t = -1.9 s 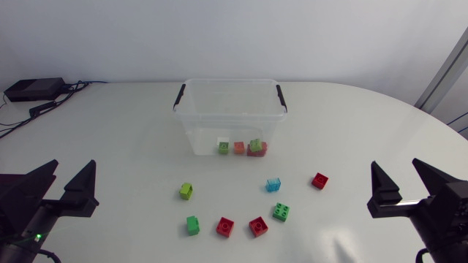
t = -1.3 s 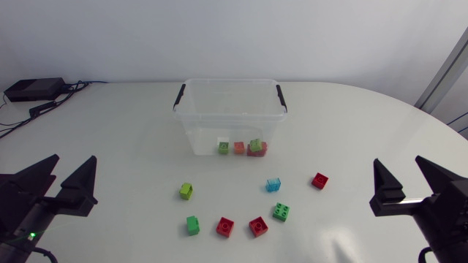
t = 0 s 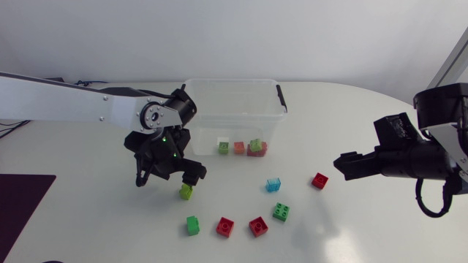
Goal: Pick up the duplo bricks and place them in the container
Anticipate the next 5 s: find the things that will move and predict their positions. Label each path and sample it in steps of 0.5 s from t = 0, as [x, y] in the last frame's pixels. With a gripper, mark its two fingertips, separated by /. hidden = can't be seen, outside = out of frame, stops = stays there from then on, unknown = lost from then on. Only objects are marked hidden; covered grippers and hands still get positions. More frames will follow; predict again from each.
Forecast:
lime green duplo brick: [186, 191] [186, 192] [190, 169] [199, 131] [212, 102] [207, 125] [204, 138] stops
red duplo brick: [320, 180] [320, 180] [320, 180] [320, 181] [316, 169] [294, 109] [265, 85] [237, 128] [228, 133] [224, 135] [224, 135]
green duplo brick: [192, 225] [192, 225] [192, 225] [192, 225] [192, 225] [192, 225] [192, 225] [192, 225] [192, 225] [195, 207] [192, 126]
robot's left gripper: [167, 181]/[192, 189] [181, 193]/[193, 197] [184, 185]/[191, 187] [195, 130]/[203, 132] [210, 98]/[218, 98] [179, 81]/[209, 87] [172, 153]/[192, 179] [182, 193]/[190, 230] [184, 217]/[188, 248] [190, 208]/[193, 220] [189, 133]/[197, 141]
robot's right gripper: [331, 167]/[361, 162] [324, 179]/[352, 173] [314, 180]/[332, 165] [317, 194]/[327, 180] [317, 184]/[321, 178] [301, 122]/[307, 115] [253, 83]/[261, 78] [239, 91]/[262, 79] [263, 152]/[288, 132] [275, 226]/[290, 197] [276, 228]/[287, 204]

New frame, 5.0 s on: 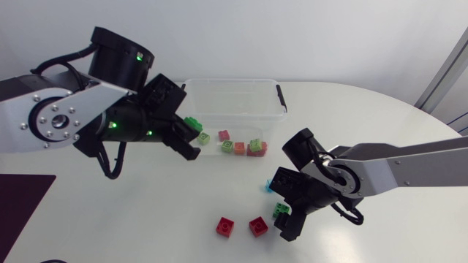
lime green duplo brick: [203, 138] [203, 138] [209, 131] [209, 131] [209, 131] [209, 131] [209, 131] [209, 131] [209, 131] [213, 132] [213, 132]
green duplo brick: [192, 126] hidden [221, 147] stops
green duplo brick: [281, 212] [289, 205] [290, 121] [262, 83] [251, 134] [252, 139] stops
red duplo brick: [225, 226] [225, 226] [225, 226] [225, 226] [225, 226] [225, 226] [230, 231] [207, 126] [212, 83] [203, 126] [204, 126]
translucent blue duplo brick: [273, 185] [273, 185] [273, 185] [273, 185] [273, 185] [273, 185] [273, 185] [273, 185] [272, 188] [295, 127] [263, 90]
robot's left gripper: [189, 133]/[197, 141] [199, 98]/[209, 101] [181, 84]/[210, 94] [187, 149]/[207, 177] [213, 197]/[216, 236] [223, 215]/[219, 249] [227, 227]/[224, 240] [202, 129]/[208, 140] [207, 88]/[216, 94] [191, 85]/[218, 97] [151, 77]/[185, 91]
robot's right gripper: [276, 228]/[287, 204] [289, 215]/[294, 205] [286, 134]/[294, 126] [261, 93]/[270, 88] [245, 95]/[269, 85] [279, 145]/[310, 135] [274, 193]/[302, 185] [260, 190]/[285, 182] [267, 192]/[278, 187] [289, 133]/[301, 129] [256, 93]/[268, 90]

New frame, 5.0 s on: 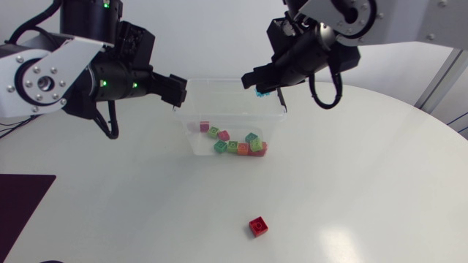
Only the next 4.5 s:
green duplo brick: [252, 139] [257, 133] stops
translucent blue duplo brick: [263, 90] [234, 133] [233, 128] stops
red duplo brick: [258, 226] [258, 226] [258, 226] [259, 217] [263, 171] [268, 125] [265, 105] [251, 126] [248, 130] [248, 130]
robot's left gripper: [151, 77]/[185, 91] [122, 102]/[161, 116] [94, 115]/[136, 128] [75, 134]/[119, 148] [54, 153]/[100, 165] [29, 164]/[78, 166] [26, 160]/[74, 158] [28, 160]/[76, 157] [31, 160]/[79, 158] [42, 160]/[88, 161]
robot's right gripper: [256, 93]/[268, 90] [243, 106]/[271, 96] [256, 188]/[285, 171] [249, 233]/[274, 214] [251, 233]/[264, 222] [269, 175]/[279, 169] [246, 78]/[258, 74] [230, 91]/[257, 79] [316, 78]/[361, 64] [379, 122]/[431, 113]

